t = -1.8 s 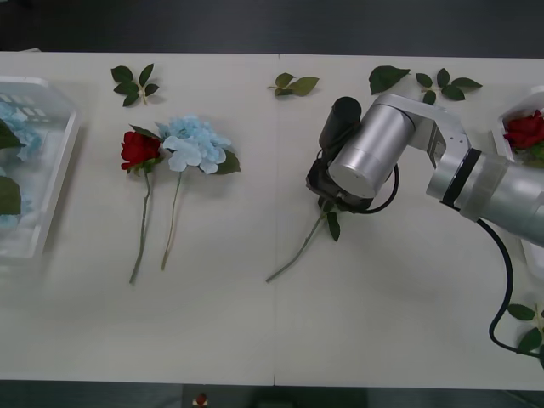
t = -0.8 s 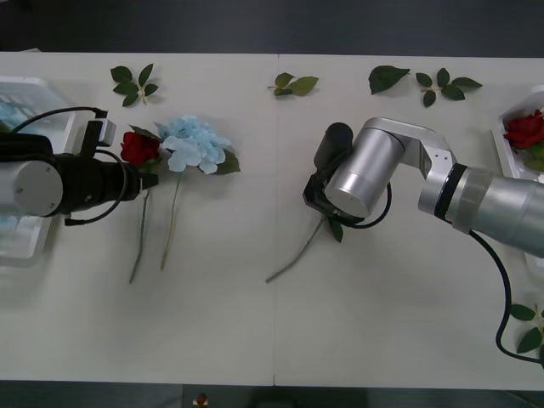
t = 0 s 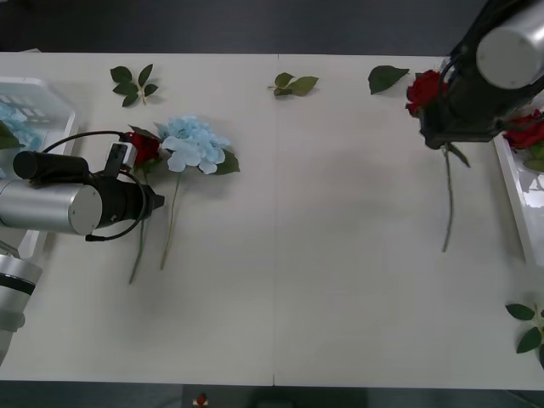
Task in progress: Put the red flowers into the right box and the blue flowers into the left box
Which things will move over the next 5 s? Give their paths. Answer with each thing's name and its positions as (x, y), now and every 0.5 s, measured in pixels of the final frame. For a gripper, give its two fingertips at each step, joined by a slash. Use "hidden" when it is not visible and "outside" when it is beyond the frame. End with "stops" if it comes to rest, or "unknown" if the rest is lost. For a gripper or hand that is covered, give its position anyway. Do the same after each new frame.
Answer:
red rose with leaves: (439, 153) (536, 88) hidden hidden hidden hidden hidden hidden hidden hidden hidden
red rose: (142, 201) (139, 197) (129, 174) (111, 124) (170, 129) (245, 119) (292, 97) (300, 96) (298, 95) (292, 92) (285, 88)
robot's left gripper: (161, 199)/(126, 194) (143, 203)/(134, 202) (134, 180)/(133, 180) (109, 117)/(109, 117) (173, 137)/(173, 137) (265, 130)/(265, 130) (312, 104)/(312, 104) (321, 102)/(321, 102) (319, 100)/(318, 100) (307, 95)/(307, 95) (310, 89)/(301, 93)
robot's right gripper: (436, 142)/(436, 143) outside outside outside (534, 144)/outside (470, 126)/(500, 96) (451, 180)/(453, 134) (378, 248)/(384, 212) (310, 207)/(325, 179) (300, 193)/(307, 182) (295, 182)/(295, 182)

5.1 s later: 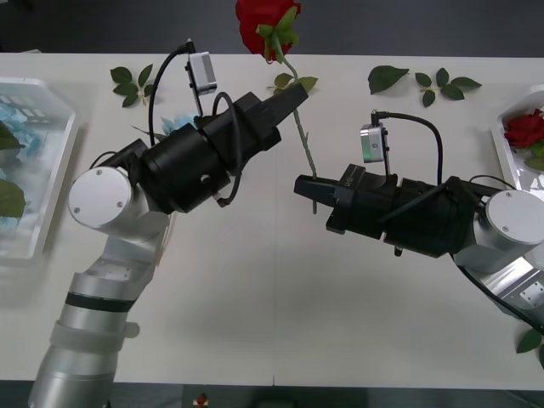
red rose: (284, 88) (395, 100) (506, 104) hidden hidden hidden hidden hidden hidden hidden hidden
blue hydrangea: (189, 180) (189, 180) (189, 180) (189, 180) (189, 180) (182, 177) (86, 116) hidden hidden hidden (8, 194)
robot's left gripper: (300, 88)/(288, 95) (181, 168)/(163, 161) (118, 167)/(85, 155) (165, 168)/(127, 160) (200, 187)/(163, 175) (193, 176)/(183, 173) (116, 135)/(115, 135) outside outside outside outside
robot's right gripper: (295, 182)/(295, 181) (366, 190)/(367, 190) outside outside outside outside (502, 186)/(514, 160) (452, 163)/(450, 120) (368, 188)/(366, 147) (339, 197)/(343, 165) (336, 203)/(340, 172)

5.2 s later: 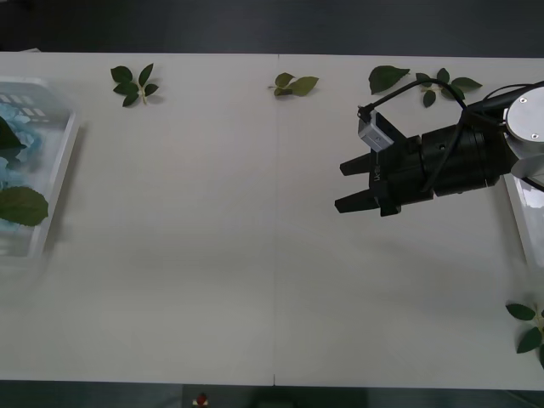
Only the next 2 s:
robot's left gripper: outside (31, 123)/outside (173, 161)/(146, 159) (200, 197)/(180, 177) (232, 246)/(214, 216)

